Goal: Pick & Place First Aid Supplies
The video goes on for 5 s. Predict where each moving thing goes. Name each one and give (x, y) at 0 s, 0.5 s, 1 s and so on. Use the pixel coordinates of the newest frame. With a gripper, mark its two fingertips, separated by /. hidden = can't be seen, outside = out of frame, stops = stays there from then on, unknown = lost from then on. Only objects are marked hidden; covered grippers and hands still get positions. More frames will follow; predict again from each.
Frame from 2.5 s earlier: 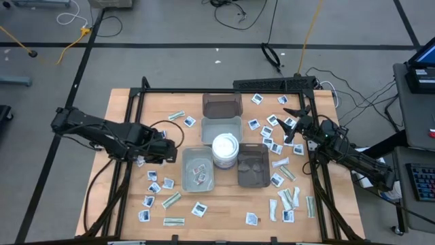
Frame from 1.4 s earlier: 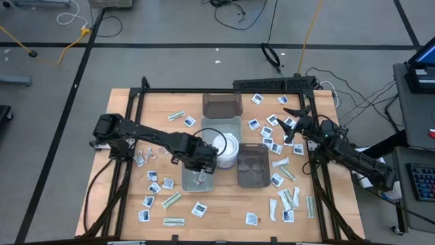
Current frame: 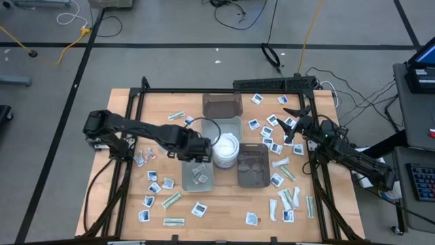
small clear ointment sachet: (163, 150) (163, 150) hidden (163, 150) (163, 150) (163, 151) (164, 153) (164, 156) (163, 154) (171, 159) (188, 166)
robot's left gripper: (192, 157)/(199, 158) (188, 155)/(194, 155) (171, 153)/(177, 152) (157, 153)/(162, 151) (156, 151)/(162, 149) (160, 152)/(165, 150) (163, 154)/(164, 154) (163, 157)/(164, 157) (163, 152)/(163, 152) (171, 157)/(171, 157) (191, 161)/(191, 161)

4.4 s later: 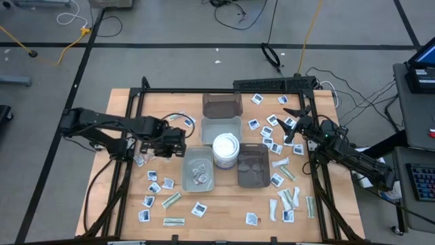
small clear ointment sachet: (167, 157) (187, 164) (194, 171) (193, 173) (192, 175) stops
robot's left gripper: (168, 157)/(168, 157) (187, 161)/(187, 161) (194, 167)/(195, 167) (197, 169)/(198, 169) (194, 167)/(201, 168) (191, 166)/(200, 167) (188, 161)/(195, 163) (169, 160)/(176, 160) (155, 158)/(162, 156) (151, 154)/(158, 152) (151, 157)/(158, 155)

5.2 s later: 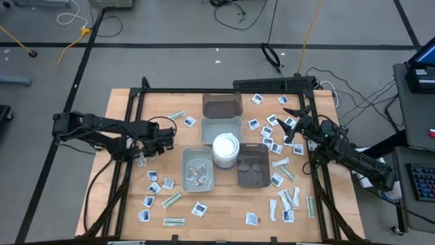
small clear ointment sachet: (151, 154) hidden hidden hidden hidden (185, 165) hidden hidden hidden hidden (201, 168)
robot's left gripper: (153, 156)/(158, 155) (157, 156)/(157, 156) (160, 155)/(160, 155) (156, 153)/(156, 153) (168, 156)/(168, 156) (186, 164)/(186, 164) (196, 171)/(196, 171) (194, 172)/(196, 172) (190, 170)/(199, 174) (176, 167)/(185, 172) (149, 161)/(157, 166)

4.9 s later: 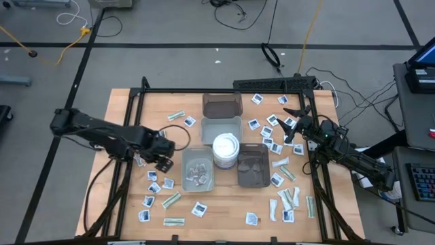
small clear ointment sachet: (145, 159) (145, 159) (145, 159) (145, 159) (145, 159) (152, 157) (162, 154) (167, 159) (188, 162) (195, 169) (197, 172)
robot's left gripper: (153, 162)/(161, 167) (148, 156)/(156, 161) (146, 156)/(154, 160) (144, 156)/(152, 162) (146, 158)/(150, 163) (153, 158)/(153, 158) (163, 149)/(164, 149) (166, 153)/(167, 153) (188, 155)/(188, 155) (198, 163)/(198, 163) (196, 165)/(197, 165)

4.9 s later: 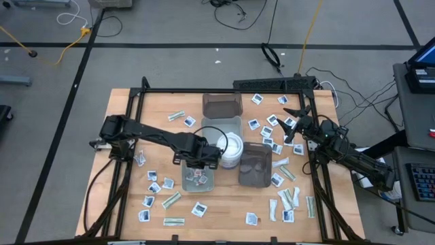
robot's left gripper: (197, 165)/(198, 165) (189, 164)/(196, 165) (185, 158)/(195, 159) (185, 153)/(192, 155) (163, 155)/(171, 156) (147, 160)/(155, 161) (143, 157)/(150, 157) (142, 156)/(149, 155) (141, 164)/(146, 159) (135, 160)/(140, 156) (140, 159)/(145, 155)

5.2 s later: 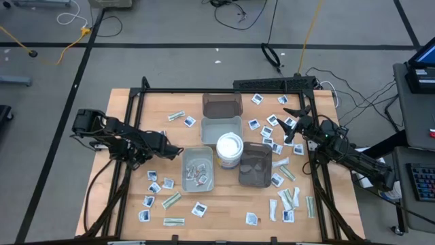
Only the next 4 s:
robot's left gripper: (141, 158)/(145, 155) (146, 155)/(147, 155) (152, 150)/(152, 149) (166, 153)/(166, 153) (187, 154)/(187, 154) (197, 167)/(197, 167) (196, 171)/(198, 171) (192, 171)/(203, 172) (179, 161)/(190, 161)

